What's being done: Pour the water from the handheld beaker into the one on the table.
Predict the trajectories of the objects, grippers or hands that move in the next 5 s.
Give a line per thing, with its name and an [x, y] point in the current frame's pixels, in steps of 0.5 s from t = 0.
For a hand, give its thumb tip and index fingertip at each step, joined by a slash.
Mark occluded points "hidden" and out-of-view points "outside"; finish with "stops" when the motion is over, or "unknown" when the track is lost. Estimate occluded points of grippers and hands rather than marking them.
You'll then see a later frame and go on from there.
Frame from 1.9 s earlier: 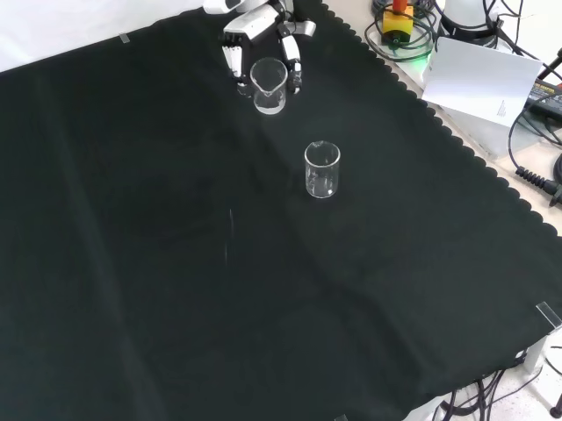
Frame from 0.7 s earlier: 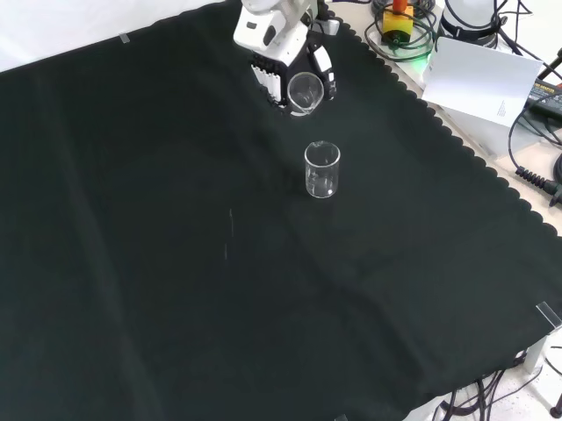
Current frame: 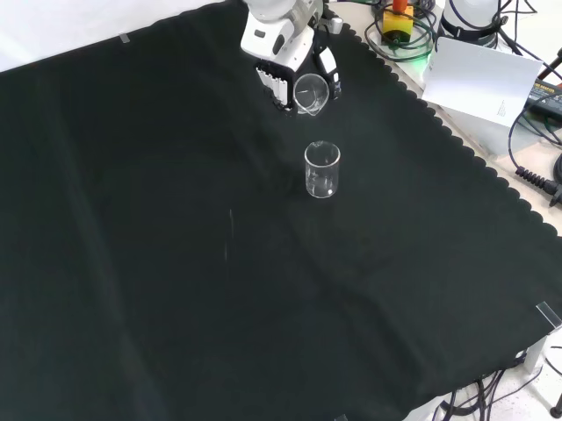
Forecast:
clear glass beaker: [310, 94] [309, 99] [310, 109] [313, 113] [315, 118] [318, 122] [319, 122] [319, 122] [321, 123] [322, 125] hidden
white and black robot hand: [336, 95]/[291, 111] [334, 99]/[287, 115] [334, 108]/[289, 126] [337, 111]/[292, 131] [339, 115]/[295, 136] [342, 118]/[297, 140] [343, 117]/[298, 141] [344, 117]/[299, 141] [345, 117]/[301, 142] stops

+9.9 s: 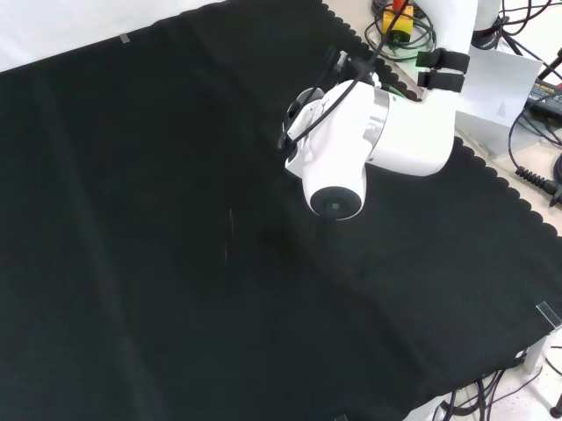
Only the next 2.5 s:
white and black robot hand: [345, 123]/[305, 146] [346, 122]/[306, 146] [347, 119]/[305, 143] [345, 116]/[301, 140] [338, 111]/[291, 131] [332, 107]/[284, 125]

